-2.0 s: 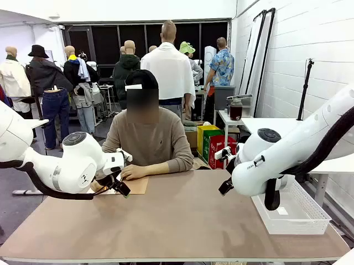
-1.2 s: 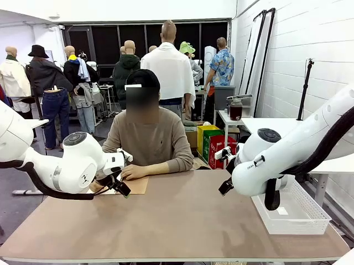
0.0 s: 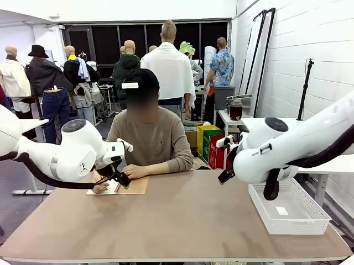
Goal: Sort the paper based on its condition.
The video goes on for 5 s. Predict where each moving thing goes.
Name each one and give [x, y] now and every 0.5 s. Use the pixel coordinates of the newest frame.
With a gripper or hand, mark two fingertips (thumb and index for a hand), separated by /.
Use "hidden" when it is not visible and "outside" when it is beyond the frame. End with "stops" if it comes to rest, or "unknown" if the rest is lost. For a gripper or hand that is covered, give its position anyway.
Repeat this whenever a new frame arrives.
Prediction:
hand on the right: [122, 172]/[118, 179] [121, 172]/[116, 184] [121, 172]/[113, 187] stops
robot's left gripper: [127, 187]/[113, 178] [123, 171]/[107, 163] [119, 161]/[103, 153] stops
robot's right gripper: [236, 173]/[221, 182] [242, 157]/[228, 167] [243, 148]/[229, 158] stops

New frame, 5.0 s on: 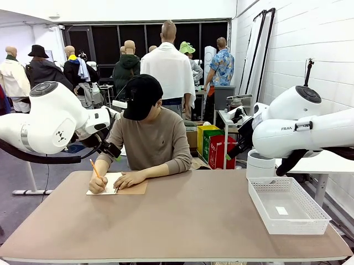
orange pencil: [98, 176] [98, 175] [97, 175] [97, 175] [95, 175] [92, 175] [92, 175] [93, 174] [92, 174] [91, 175] [88, 175]
hand on the left: [105, 184]/[104, 189] [105, 184]/[103, 189] [104, 184]/[102, 189] [103, 184]/[101, 189] [101, 184]/[100, 189] [99, 184]/[98, 189] [98, 184]/[97, 189] [98, 184]/[97, 189] [97, 184]/[95, 189] [95, 184]/[94, 188] [93, 184]/[91, 189]

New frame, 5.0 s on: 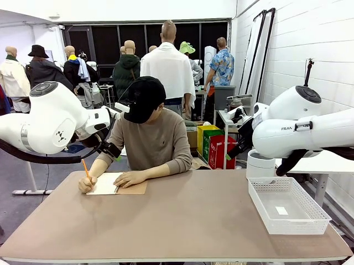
orange pencil: [88, 175] [88, 175] [94, 173] [104, 171] [115, 168] [150, 175] [161, 180] stops
hand on the left: [93, 184]/[91, 189] [92, 184]/[90, 189] [96, 180]/[94, 185] [103, 174]/[100, 179] [109, 168]/[107, 173] [114, 172]/[109, 177] [113, 181]/[110, 188] [113, 185]/[111, 192] [113, 185]/[111, 191] [114, 186]/[111, 192] [116, 186]/[112, 191]
hand on the right: [122, 173]/[113, 184] [122, 173]/[113, 184] [122, 171]/[116, 181] [123, 167]/[119, 177] [124, 163]/[123, 172] [150, 171]/[151, 177] [158, 179]/[162, 181] [159, 181]/[164, 182] [158, 180]/[164, 182] [142, 180]/[145, 186] [122, 183]/[117, 192]

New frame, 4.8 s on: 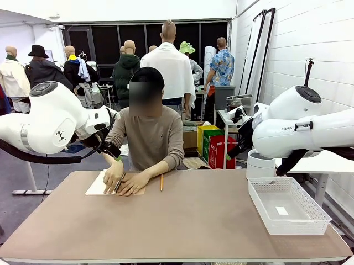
white notebook sheet: [103, 183] [103, 183] [108, 175] [112, 169] [110, 169] [113, 161] [119, 158] [126, 157] [130, 157] [134, 156] [143, 155]
hand on the left: [114, 187]/[110, 193] [120, 185]/[116, 189] [121, 175]/[115, 180] [121, 167]/[114, 174] [118, 170]/[109, 178] [119, 156]/[113, 161] [121, 151]/[118, 155] [124, 151]/[122, 156] [127, 151]/[126, 155] [129, 152]/[130, 155] [131, 154]/[131, 157]
hand on the right: [122, 182]/[117, 192] [122, 183]/[117, 192] [122, 184]/[117, 192] [122, 184]/[117, 192] [122, 184]/[117, 192] [122, 184]/[117, 192] [126, 170]/[120, 179] [131, 151]/[126, 162] [138, 154]/[134, 162] [144, 157]/[142, 162] [154, 158]/[153, 160]

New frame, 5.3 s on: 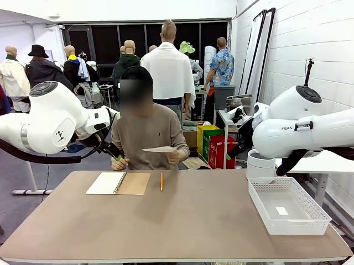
white notebook sheet: [160, 150] [181, 149] [185, 151] [186, 153] [188, 155] [188, 157] [188, 156] [189, 155] [192, 156] [194, 157] [195, 158]
hand on the left: [129, 160]/[127, 165] [128, 159]/[126, 164] [129, 165]/[125, 168] stops
hand on the right: [169, 152]/[166, 155] [182, 151]/[178, 154] [185, 151]/[181, 156] [187, 152]/[182, 158] [188, 153]/[183, 160] [188, 154]/[184, 162] [188, 154]/[184, 161] [188, 153]/[184, 160] [191, 154]/[186, 161] stops
robot's right gripper: [242, 148]/[228, 157] [242, 148]/[228, 157] [242, 148]/[228, 157] [237, 148]/[220, 148] [235, 155]/[218, 146] [236, 156]/[218, 148] [225, 163]/[209, 150] [214, 167]/[201, 150] [207, 166]/[198, 147] [206, 168]/[198, 149] [206, 165]/[200, 152]

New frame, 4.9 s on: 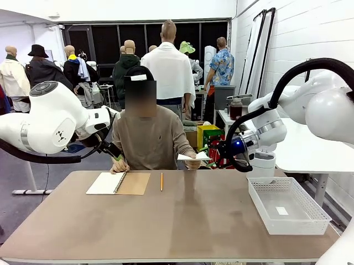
white notebook sheet: [195, 157] [194, 159] [203, 161] [219, 164] [234, 167] [244, 169] [251, 171] [262, 178] [267, 188] [272, 196] [277, 203]
orange pencil: [161, 182] [161, 182] [161, 182] [161, 182] [161, 182] [161, 182] [160, 178] [145, 163] [113, 171] [101, 175] [102, 176]
hand on the left: [129, 167]/[125, 171] [129, 167]/[125, 171] [133, 165]/[130, 169] [139, 161]/[137, 165] [145, 158]/[145, 162] [152, 162]/[153, 165] [158, 175]/[160, 178] [146, 162]/[146, 168] [120, 176]/[119, 181] [110, 182]/[109, 187] [111, 183]/[110, 188]
hand on the right: [193, 155]/[188, 162] [193, 156]/[188, 164] [181, 157]/[177, 164] [161, 158]/[159, 163] [149, 161]/[149, 164] [169, 171]/[171, 175] [190, 173]/[193, 178] [197, 173]/[202, 177] [198, 173]/[204, 177] [192, 174]/[196, 178] [179, 174]/[183, 179]
robot's right gripper: [206, 166]/[200, 151] [202, 163]/[200, 158] [201, 160]/[201, 159] [212, 153]/[212, 153] [243, 163]/[243, 163] [247, 164]/[247, 164] [257, 167]/[257, 167] [270, 177]/[270, 177] [278, 186]/[278, 186] [281, 196]/[281, 196] [287, 201]/[286, 201]

